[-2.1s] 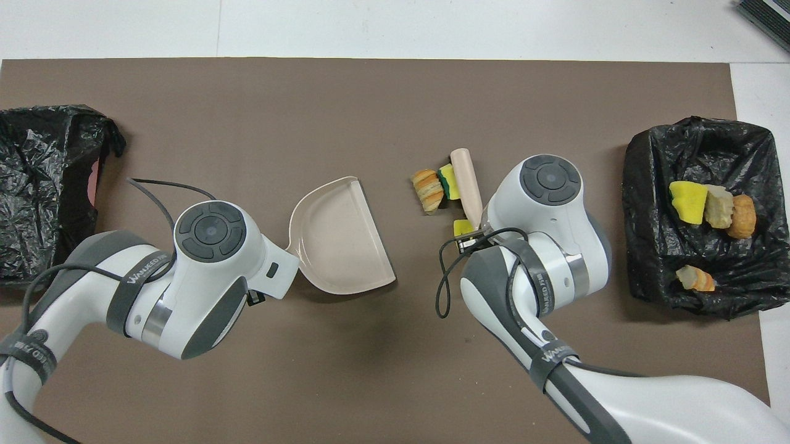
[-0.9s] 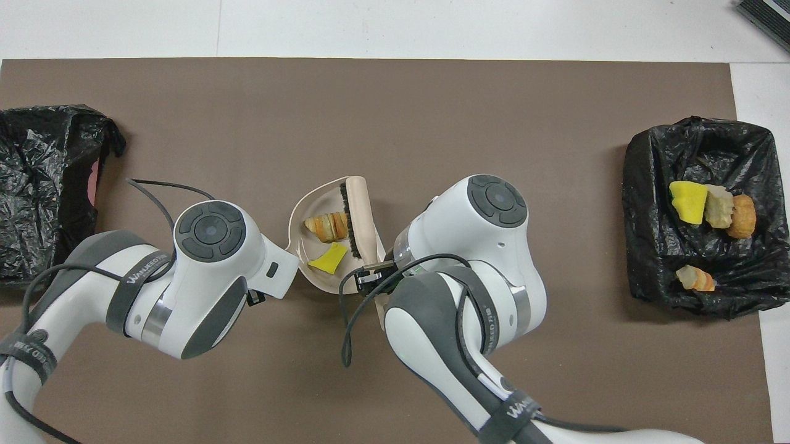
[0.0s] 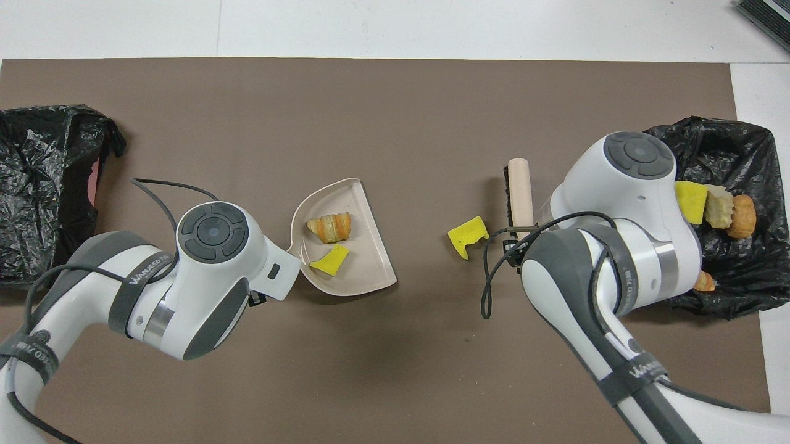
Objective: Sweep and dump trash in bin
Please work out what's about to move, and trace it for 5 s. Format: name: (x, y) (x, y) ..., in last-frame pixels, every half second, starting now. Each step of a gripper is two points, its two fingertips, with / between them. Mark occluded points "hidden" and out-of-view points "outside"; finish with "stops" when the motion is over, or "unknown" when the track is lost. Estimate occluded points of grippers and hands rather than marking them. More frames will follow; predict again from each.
beige dustpan: (330, 238) (330, 238) (328, 237) (310, 222) (272, 205) (217, 198) (113, 175) (10, 154) (0, 179) hidden hidden
beige hand brush: (523, 232) (471, 256) (418, 271) (381, 287) (380, 307) (359, 337) (355, 343) (352, 348) (352, 355) stops
croissant piece: (328, 227) (328, 227) (327, 226) (307, 209) (266, 194) (207, 187) hidden hidden hidden (25, 148) (35, 149)
yellow sponge wedge: (328, 259) (328, 259) (327, 258) (310, 239) (275, 223) (222, 216) (113, 193) (5, 170) hidden hidden hidden
L-shaped yellow sponge piece: (468, 234) (441, 240) (385, 258) (342, 244) (312, 223) (259, 210) (148, 179) (37, 149) (0, 186) (11, 210) (9, 206)
robot's left gripper: (252, 278)/(247, 263) (252, 278)/(247, 263) (252, 278)/(247, 263) (246, 276)/(238, 262) (209, 274)/(198, 262) (121, 269)/(105, 260) outside outside outside outside outside
robot's right gripper: (532, 268)/(519, 267) (480, 287)/(468, 288) (400, 316)/(388, 318) (385, 330)/(371, 333) (397, 354)/(382, 355) (363, 386)/(349, 387) (357, 383)/(344, 383) (376, 383)/(329, 385) (441, 342)/(382, 353) (556, 261)/(495, 277) (673, 229)/(608, 234)

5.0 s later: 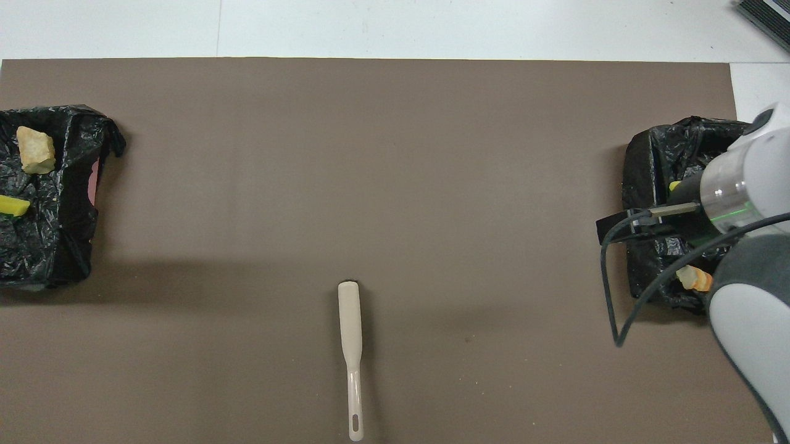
beige dustpan: hidden hidden (0, 133) (27, 108) (157, 108) (292, 123) (349, 143) (381, 167) stops
L-shaped yellow sponge piece: (9, 206) (6, 192) (5, 190) (5, 190) (5, 190) (5, 190) (5, 190) (5, 190) (5, 190) (5, 190) hidden
robot's left gripper: outside outside outside outside (117, 200)/(95, 195) (309, 208)/(291, 207) (374, 228)/(358, 228) (385, 238)/(370, 238) (384, 221)/(346, 223) (289, 179)/(237, 192) (180, 202)/(120, 203)
robot's right gripper: (679, 227)/(615, 232) (750, 222)/(683, 219) stops

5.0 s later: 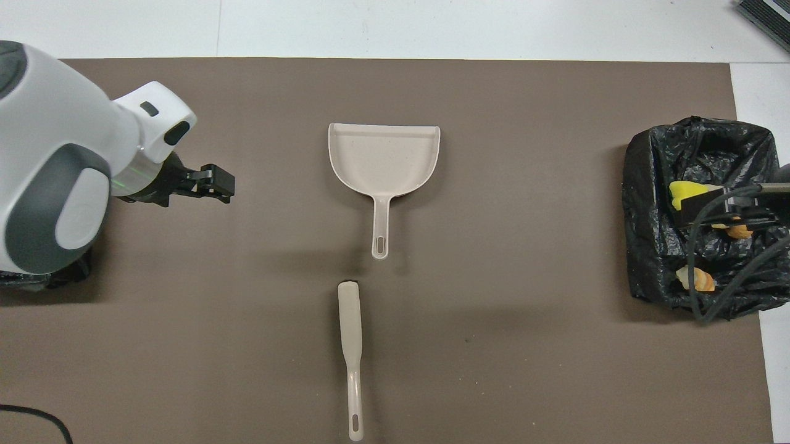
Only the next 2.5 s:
robot's left gripper: (187, 201)/(128, 203) (114, 209)/(46, 213) (61, 208)/outside (55, 207)/outside (50, 209)/outside (49, 209)/outside
robot's right gripper: (746, 222)/(679, 220) (746, 222)/(679, 220) (746, 222)/(679, 220) (746, 222)/(679, 220) (756, 222)/(688, 219) (773, 208)/(708, 205)

